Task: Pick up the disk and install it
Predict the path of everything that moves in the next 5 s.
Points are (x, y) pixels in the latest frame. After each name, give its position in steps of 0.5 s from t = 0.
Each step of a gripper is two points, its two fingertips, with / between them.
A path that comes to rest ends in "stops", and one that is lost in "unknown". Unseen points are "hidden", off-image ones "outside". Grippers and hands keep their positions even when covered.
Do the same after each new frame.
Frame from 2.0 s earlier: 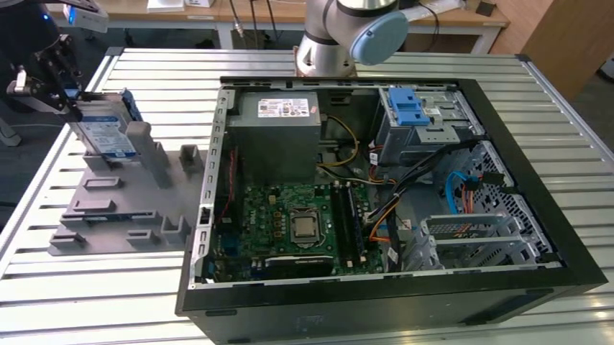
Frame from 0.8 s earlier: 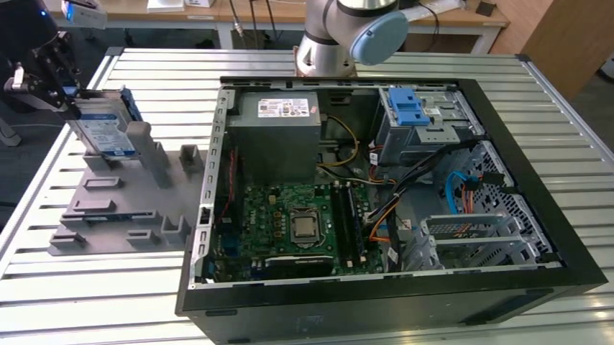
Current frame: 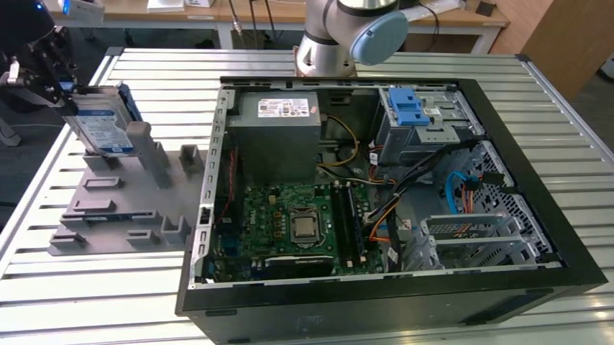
gripper: (79, 105)/(73, 117) (78, 103)/(71, 115) (77, 102)/(70, 114) (76, 101)/(70, 112) (76, 99)/(69, 111) (75, 98)/(68, 110) (74, 97)/(68, 109) (74, 97)/(67, 109) (73, 95)/(66, 107) stops

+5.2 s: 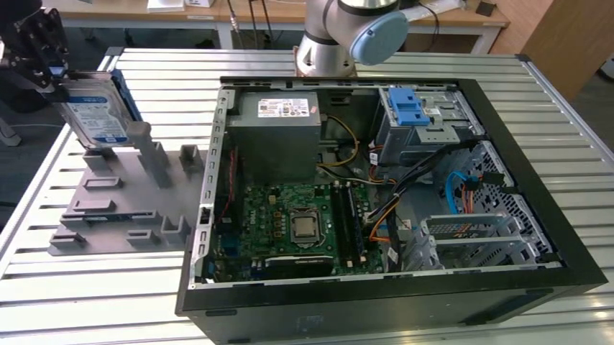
hard drive in blue caddy: (100, 110) (99, 108) (99, 107) (97, 104) (96, 103) (95, 101) (94, 100) (94, 100) (94, 99) (93, 96) (92, 94)
gripper: (71, 92)/(64, 104) (70, 91)/(63, 103) (68, 89)/(61, 100) (67, 86)/(59, 98) (65, 83)/(58, 95) (64, 82)/(57, 93) (63, 80)/(55, 92) (62, 79)/(55, 91) (62, 79)/(55, 91) (59, 75)/(52, 87) (59, 74)/(51, 86)

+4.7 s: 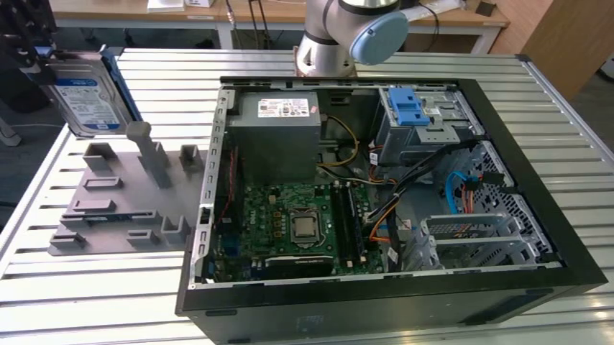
hard drive in blue caddy: (92, 95) (91, 94) (91, 92) (90, 91) (89, 90) (88, 87) (86, 84) (85, 83) (84, 81) stops
gripper: (59, 74)/(51, 86) (59, 74)/(51, 86) (58, 72)/(50, 84) (57, 71)/(49, 83) (56, 70)/(48, 82) (55, 67)/(46, 79) (53, 64)/(44, 76) (51, 62)/(43, 74) (50, 60)/(41, 72) stops

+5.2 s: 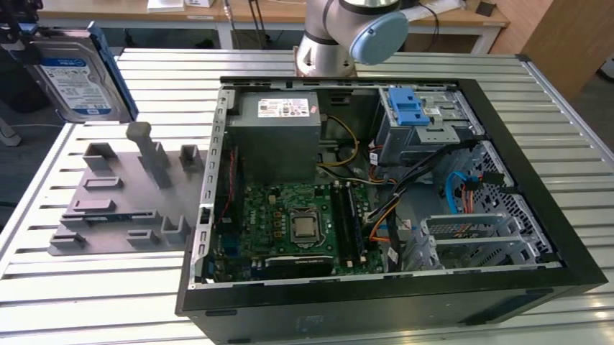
hard drive in blue caddy: (82, 77) (80, 74) (79, 72) (78, 68) (75, 64) (72, 61) (70, 57) (69, 53) (68, 51) (66, 48) (64, 45)
gripper: (46, 55)/(38, 67) (45, 52)/(36, 64) (43, 50)/(34, 61) (41, 46)/(32, 58) (38, 42)/(29, 54) (36, 38)/(26, 50) (33, 34)/(23, 46) (31, 31)/(21, 43) (29, 28)/(18, 39) (26, 24)/(16, 36) (24, 21)/(14, 33)

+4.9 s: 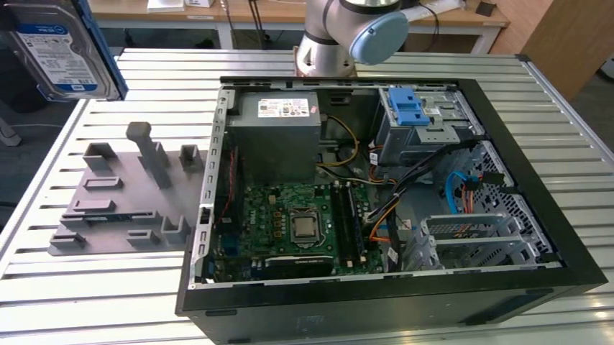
hard drive in blue caddy: (64, 46) (63, 43) (61, 39) (59, 35) (54, 27) (50, 19) (47, 13) (44, 9) (43, 9) (40, 12) (37, 15)
gripper: (25, 22)/(14, 33) (23, 18)/(12, 30) (20, 15)/(9, 26) (18, 11)/(7, 22) (14, 6)/(3, 17) outside outside outside outside outside outside

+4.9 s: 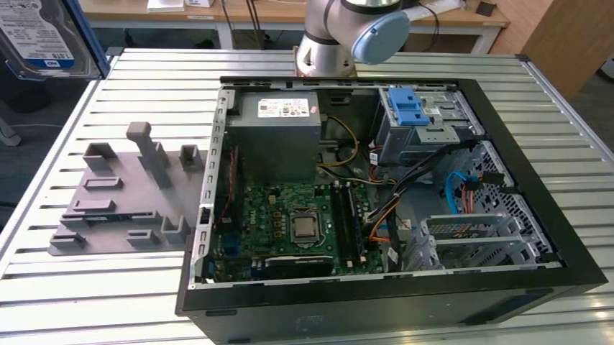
hard drive in blue caddy: (37, 14) (36, 16) (36, 19) (41, 20) (46, 22) (49, 24) (53, 25) (56, 27) (58, 30) (58, 34) (61, 37)
gripper: outside outside outside outside outside outside outside outside outside (10, 1)/outside (11, 4)/outside

